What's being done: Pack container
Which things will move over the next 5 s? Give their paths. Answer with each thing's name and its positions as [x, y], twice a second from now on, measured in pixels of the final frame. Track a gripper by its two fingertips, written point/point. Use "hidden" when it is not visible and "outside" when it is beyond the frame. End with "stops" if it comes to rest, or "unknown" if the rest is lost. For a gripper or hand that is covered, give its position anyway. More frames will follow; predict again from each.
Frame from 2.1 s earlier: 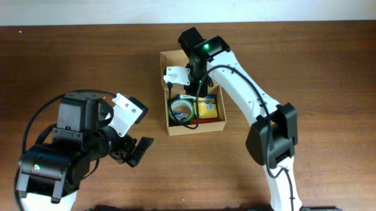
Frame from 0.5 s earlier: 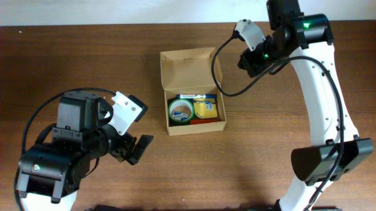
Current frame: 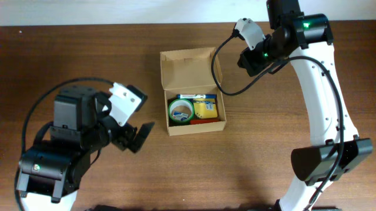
robot's left gripper: [123, 100]/[153, 123] [134, 65]/[164, 81] [155, 60]/[163, 63] [145, 64]/[145, 64] [155, 75]/[155, 75] [163, 62]/[163, 62] [163, 62]/[163, 62] [160, 70]/[160, 70] [165, 64]/[165, 64] [169, 63]/[169, 63] [169, 45]/[169, 45]
robot's right gripper: [239, 64]/[239, 64] [250, 59]/[250, 59] [260, 57]/[260, 57] [246, 63]/[246, 63] [233, 68]/[233, 68] [224, 70]/[224, 70] [219, 72]/[219, 72] [219, 72]/[219, 72] [214, 70]/[214, 70] [212, 64]/[212, 64] [215, 59]/[215, 59]

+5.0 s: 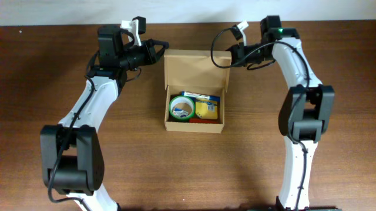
cardboard box with hinged lid: [196, 91] [196, 100] [194, 108] stops
robot's left gripper: [169, 45]/[169, 45] [170, 56]/[170, 56] [174, 79]/[174, 79] [165, 92]/[165, 92] [168, 105]/[168, 105] [170, 109]/[170, 109] [170, 113]/[170, 113] [169, 115]/[169, 115] [168, 118]/[168, 118] [165, 155]/[165, 155] [149, 148]/[174, 170]
robot's right gripper: [215, 59]/[215, 59] [217, 72]/[217, 72] [217, 93]/[217, 93] [236, 85]/[236, 85] [237, 113]/[237, 113] [227, 119]/[227, 119] [222, 124]/[222, 124] [221, 124]/[221, 124] [229, 116]/[229, 116] [253, 139]/[253, 139] [245, 163]/[271, 147]

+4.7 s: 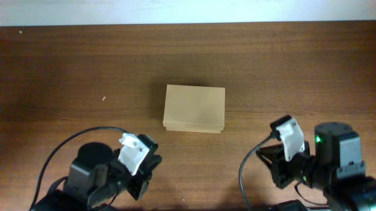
robot's left gripper: [161, 159]/[161, 159] [148, 147]/[174, 171] [148, 148]/[174, 171] [116, 125]/[148, 141] [120, 138]/[149, 150] stops
robot's right gripper: [257, 152]/[259, 151] [245, 163]/[271, 147] [245, 163]/[271, 147] [245, 163]/[271, 147] [245, 163]/[271, 147] [245, 163]/[271, 147] [245, 163]/[271, 147] [249, 152]/[277, 136] [240, 167]/[265, 150] [235, 168]/[259, 152] [234, 168]/[257, 152]

